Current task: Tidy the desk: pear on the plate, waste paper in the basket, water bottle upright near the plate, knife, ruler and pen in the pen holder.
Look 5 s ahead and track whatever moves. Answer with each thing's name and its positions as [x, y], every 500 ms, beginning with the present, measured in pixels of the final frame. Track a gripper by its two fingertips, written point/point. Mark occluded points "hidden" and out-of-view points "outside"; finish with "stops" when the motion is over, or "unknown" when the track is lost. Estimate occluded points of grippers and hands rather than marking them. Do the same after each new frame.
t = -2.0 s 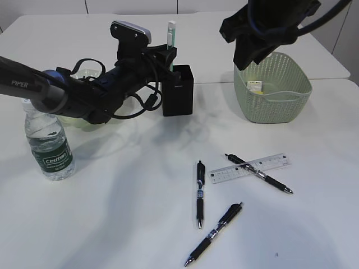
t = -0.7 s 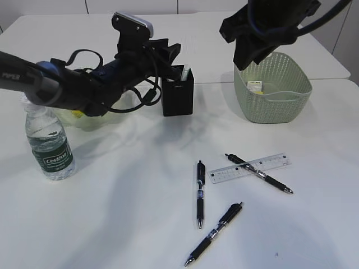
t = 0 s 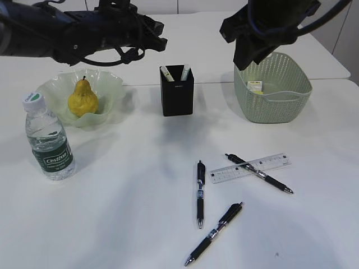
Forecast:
robot's left gripper: [155, 24]/[165, 29] [149, 33]/[160, 38] [123, 48]/[135, 52] [102, 88]/[115, 91] [85, 119]/[99, 122] [88, 121]/[102, 125] [82, 110]/[96, 113] [46, 105]/[60, 109] [2, 148]/[16, 155] outside/[10, 153] outside/[10, 153]
robot's right gripper: [240, 65]/[254, 60] [240, 65]/[254, 60] [241, 68]/[255, 62] [245, 69]/[259, 63] [249, 62]/[263, 56] [281, 80]/[296, 72] [296, 101]/[311, 92] [296, 101]/[311, 92] [298, 100]/[313, 90] [299, 114]/[313, 104] [296, 138]/[309, 129]

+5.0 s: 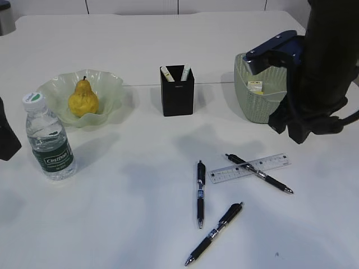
robot's right gripper: [297, 139]/[309, 129] [298, 140]/[309, 129] [294, 139]/[310, 132] [293, 141]/[307, 132] [302, 140]/[306, 127] [310, 139]/[304, 124] [300, 146]/[294, 130] [304, 148]/[296, 125] [301, 150]/[294, 127] [304, 143]/[295, 119] [283, 151]/[276, 128]

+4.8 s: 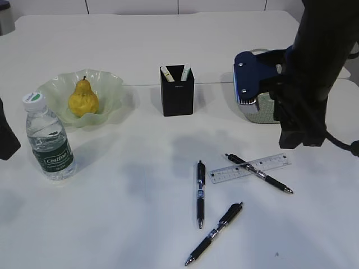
robot's left gripper: outside/[9, 152] outside/[9, 152] outside/[10, 152] outside/[13, 148] [1, 139]/[15, 146] [3, 136]/[18, 143] stops
robot's right gripper: [288, 145]/[281, 121] [278, 162]/[269, 139] [289, 152]/[281, 131] [282, 160]/[274, 140] [288, 164]/[280, 144] [287, 162]/[279, 142] [286, 168]/[278, 149] [284, 166]/[276, 147] [283, 166]/[275, 147] [280, 166]/[272, 146] [283, 171]/[274, 152]

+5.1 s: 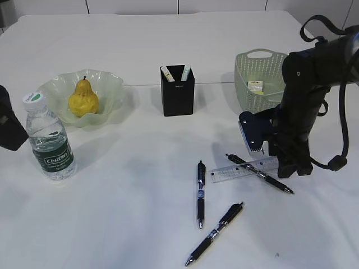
clear plastic ruler: [250, 168] [249, 167] [249, 165] [248, 163] [247, 157] [242, 139] [239, 111] [233, 84] [213, 65] [190, 57] [187, 38]
robot's right gripper: [284, 175]/[275, 156] [281, 167]/[272, 148] [281, 172]/[272, 153] [279, 169]/[274, 156] [280, 168]/[274, 156] [275, 149]/[270, 137] [275, 123]/[271, 111] [269, 97]/[266, 84] [248, 84]/[247, 72] [219, 85]/[221, 74] [195, 71]/[202, 64]

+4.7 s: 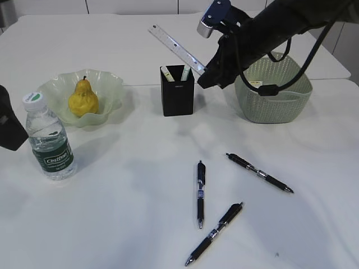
clear plastic ruler: [180, 53] [193, 25] [192, 21] [184, 22] [177, 27] [170, 32] [165, 34] [165, 34] [162, 71] stops
robot's left gripper: [4, 136]/[18, 143] [4, 136]/[18, 143] [7, 132]/[21, 139] [11, 129]/[24, 135] [11, 128]/[25, 134] [12, 127]/[26, 133] [14, 124]/[28, 131] stops
robot's right gripper: [204, 85]/[209, 75] [194, 54]/[203, 50] [188, 50]/[199, 49] [182, 54]/[191, 50] [175, 54]/[184, 48] [173, 63]/[182, 57] [169, 65]/[177, 59] [169, 67]/[178, 61] [169, 69]/[182, 60] [170, 69]/[182, 60] [165, 60]/[177, 51]

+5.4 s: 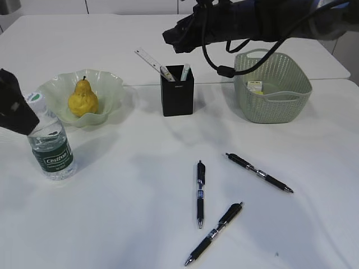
robot's left gripper: [16, 122]/[30, 128] [19, 118]/[33, 124] [20, 117]/[33, 123] [21, 118]/[34, 124] [21, 118]/[34, 124] [21, 118]/[35, 124] [22, 117]/[35, 123] [23, 115]/[36, 121] stops
robot's right gripper: [166, 39]/[179, 29] [178, 68]/[187, 58] [205, 104]/[214, 95] [224, 116]/[234, 107] [231, 115]/[244, 108] [235, 116]/[248, 109] [244, 136]/[257, 128] [243, 147]/[254, 139] [241, 158]/[251, 147] [238, 168]/[248, 157] [235, 172]/[244, 161]

